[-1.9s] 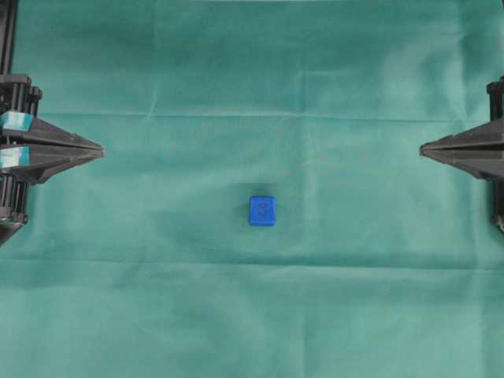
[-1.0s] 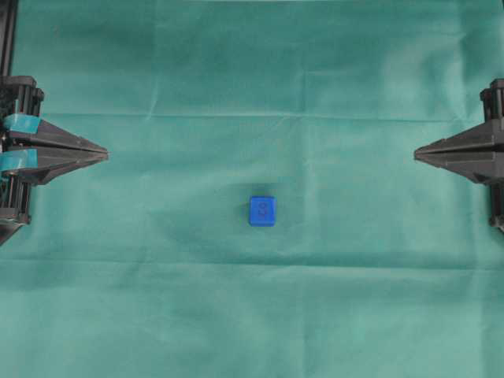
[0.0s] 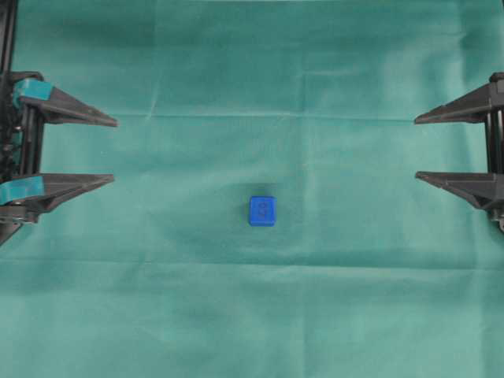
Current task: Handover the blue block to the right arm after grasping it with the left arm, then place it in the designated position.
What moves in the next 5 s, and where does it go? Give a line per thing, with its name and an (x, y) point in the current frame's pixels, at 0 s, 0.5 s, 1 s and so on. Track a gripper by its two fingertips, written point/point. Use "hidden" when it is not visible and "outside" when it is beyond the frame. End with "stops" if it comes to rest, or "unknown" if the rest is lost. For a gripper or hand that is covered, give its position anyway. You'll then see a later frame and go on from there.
robot's left gripper: (115, 116)/(108, 188) (185, 112)/(180, 186) (246, 113)/(245, 187) (258, 119)/(259, 189) (269, 136)/(271, 202) (269, 138)/(271, 203) (269, 138)/(271, 203) (269, 138)/(271, 203) (267, 141)/(269, 205) (267, 156)/(270, 215) (274, 176)/(277, 230)
robot's right gripper: (425, 182)/(419, 113) (425, 182)/(419, 113) (423, 183)/(417, 113) (422, 183)/(417, 113) (423, 183)/(417, 113) (419, 183)/(414, 115) (418, 183)/(413, 115) (417, 184)/(412, 115) (417, 184)/(412, 115) (414, 185)/(409, 117) (411, 186)/(406, 118)

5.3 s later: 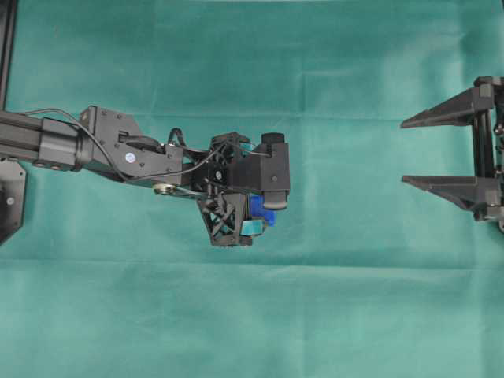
blue block: (262, 211) (263, 210) (263, 208) (258, 194) (252, 180) (247, 166) (247, 163) (247, 163) (248, 162) (250, 161) (239, 154)
robot's left gripper: (275, 180)/(278, 232) (273, 187)/(276, 237) (274, 201)/(275, 224) (271, 197)/(272, 221) (267, 176)/(268, 204) (261, 154)/(261, 186) (261, 150)/(261, 182) (260, 150)/(261, 182) (261, 149)/(261, 181) (265, 147)/(266, 179) (251, 139)/(251, 172)

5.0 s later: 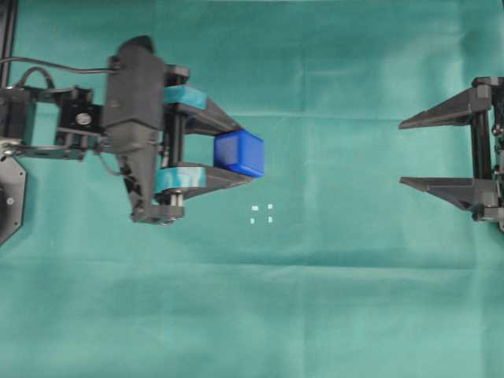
blue block: (239, 154) (232, 152) (228, 151) stops
robot's left gripper: (251, 139)/(251, 172) (241, 136)/(240, 170) stops
robot's right gripper: (408, 187)/(403, 120) (408, 187)/(403, 119) (408, 187)/(403, 116) (408, 188)/(409, 111) (406, 184)/(414, 121) (403, 181)/(411, 131) (403, 181)/(412, 131) (400, 182)/(408, 131) (371, 182)/(370, 133) (323, 178)/(315, 127) (265, 176)/(247, 125)

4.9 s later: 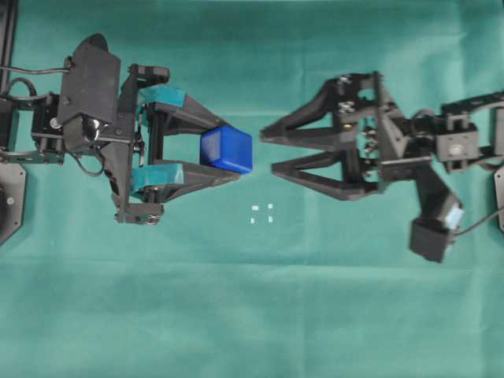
blue block: (226, 150) (225, 150) (226, 148) (226, 147) (226, 146) (227, 145) (244, 144) (266, 143) (288, 142) (289, 139) (288, 137)
robot's left gripper: (238, 135)/(238, 168) (237, 134)/(237, 168) (237, 133)/(237, 167) (237, 133)/(236, 166) (237, 133)/(236, 168) (236, 116)/(236, 187) (204, 105)/(203, 176) (197, 105)/(196, 176) stops
robot's right gripper: (276, 176)/(261, 125) (225, 175)/(201, 126) (215, 166)/(198, 132) (216, 161)/(200, 130) (216, 161)/(200, 131) (216, 160)/(200, 129) (248, 156)/(234, 126) (278, 154)/(267, 123) (275, 162)/(271, 114) (274, 160)/(275, 116) (274, 160)/(275, 116)

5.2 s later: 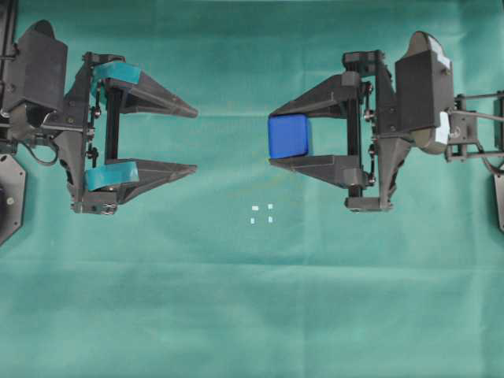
blue block: (288, 136) (289, 136) (289, 136) (294, 140) (309, 148) (317, 152) (297, 170) (272, 198) (261, 206) (254, 210) (254, 212)
robot's right gripper: (274, 160)/(275, 116) (274, 160)/(275, 115) (274, 160)/(275, 116) (277, 162)/(279, 118) (297, 172)/(303, 133) (301, 173)/(308, 135) (282, 188)/(288, 152) (254, 220)/(259, 188) (240, 232)/(244, 202) stops

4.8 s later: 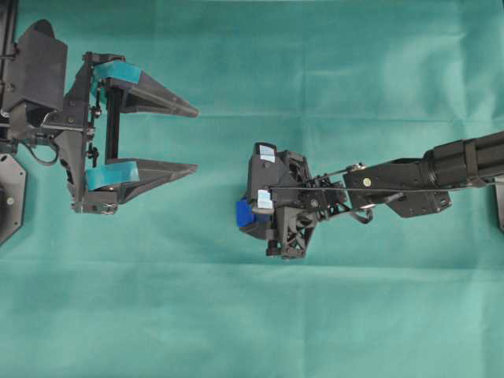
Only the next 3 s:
blue block: (250, 213) (259, 211) (267, 210) stops
robot's right gripper: (238, 231)/(242, 202) (238, 231)/(242, 202) (233, 239)/(239, 193) (232, 230)/(239, 182) (249, 201)/(259, 146) (284, 169)/(297, 108) (300, 158)/(313, 94)

